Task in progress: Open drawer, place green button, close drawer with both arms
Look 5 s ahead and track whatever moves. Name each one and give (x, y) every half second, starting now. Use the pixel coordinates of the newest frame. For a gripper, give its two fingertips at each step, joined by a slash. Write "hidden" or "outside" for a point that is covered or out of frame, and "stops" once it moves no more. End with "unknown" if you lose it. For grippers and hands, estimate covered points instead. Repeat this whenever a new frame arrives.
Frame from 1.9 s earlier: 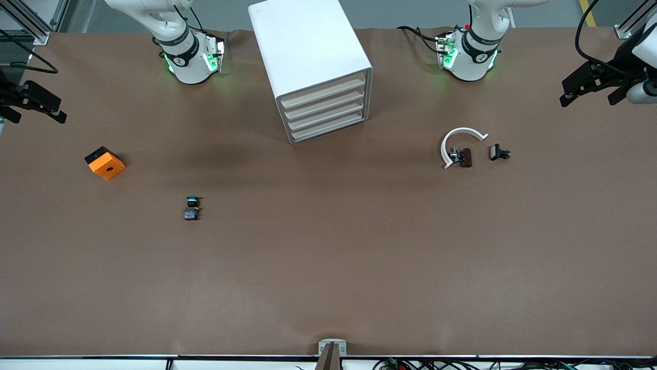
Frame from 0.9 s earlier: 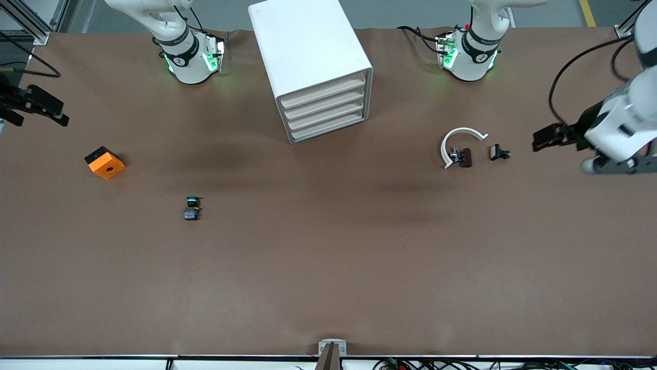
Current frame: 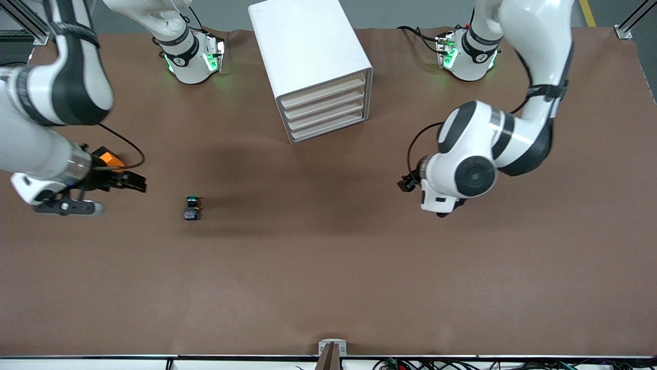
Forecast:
green push button: (192, 209) (192, 209) (192, 209) (192, 209) (192, 209) (192, 209) (192, 209) (199, 209) (235, 193) (277, 171) (313, 153)
white drawer: (319, 98) (319, 98) (319, 98) (319, 98) (319, 98) (320, 99) (322, 104) (326, 117) (332, 133) stops
robot's left gripper: (406, 178)/(431, 159) (378, 174)/(391, 148) (351, 159)/(358, 134) (340, 148)/(339, 126) (329, 133)/(326, 116) (323, 120)/(321, 111) (324, 120)/(323, 116) (331, 144)/(331, 141) (339, 168)/(338, 162) (348, 200)/(342, 175) (372, 219)/(376, 189)
robot's right gripper: (108, 187)/(142, 188) (157, 199)/(185, 202) (178, 211)/(204, 214) (178, 213)/(204, 215) (178, 212)/(204, 215) (182, 212)/(202, 215) (186, 215)/(197, 217) (188, 215)/(199, 218) (228, 199)/(239, 203) (272, 171)/(283, 178) (302, 155)/(312, 162)

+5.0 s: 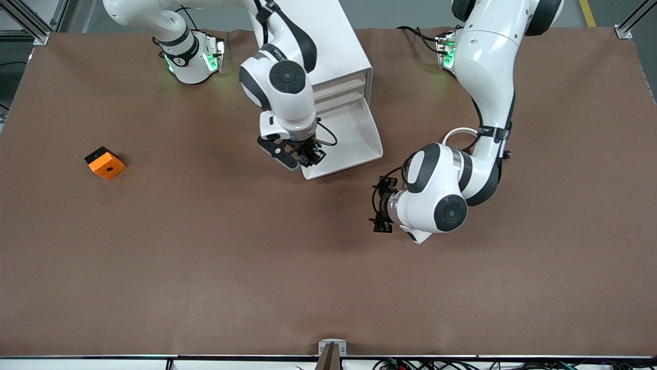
green push button: (312, 153) (329, 152) (338, 155) (336, 155) (334, 155) (328, 144) (319, 127) (313, 116) stops
white drawer: (334, 137) (334, 137) (334, 137) (333, 136) (333, 135) (329, 124) (323, 108) (319, 98) stops
robot's left gripper: (371, 218)/(373, 188) (393, 228)/(412, 206) (388, 226)/(411, 210) (386, 204)/(409, 191) (369, 190)/(393, 179) (347, 173)/(371, 164) (333, 145)/(356, 135) (323, 129)/(346, 118) (328, 152)/(350, 140) (377, 204)/(401, 188) (450, 225)/(477, 207)
robot's right gripper: (301, 155)/(311, 163) (317, 152)/(327, 160) (324, 157)/(334, 164) (323, 154)/(339, 166) (304, 162)/(329, 176) (223, 188)/(255, 198) (125, 192)/(162, 195) (55, 167)/(95, 174) (14, 156)/(59, 159) outside/(46, 154) (6, 132)/(50, 133)

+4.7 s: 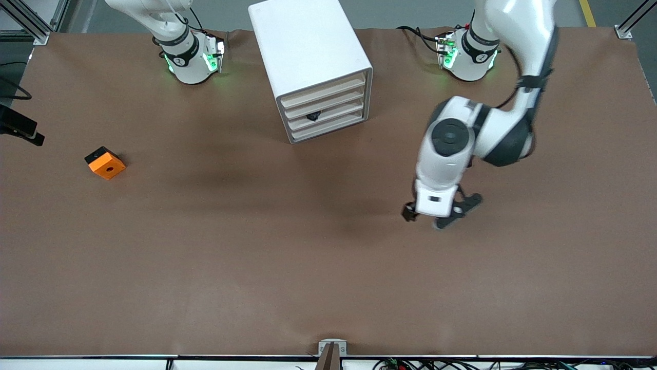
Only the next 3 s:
robot's left gripper: (413, 218)/(438, 201) (478, 220)/(510, 205) (545, 188)/(585, 178) (561, 131)/(603, 130) (545, 111)/(590, 110) (543, 113)/(587, 111) (546, 119)/(589, 117)
robot's right gripper: outside/(41, 142) (15, 121)/(58, 122) (20, 113)/(62, 114) stops

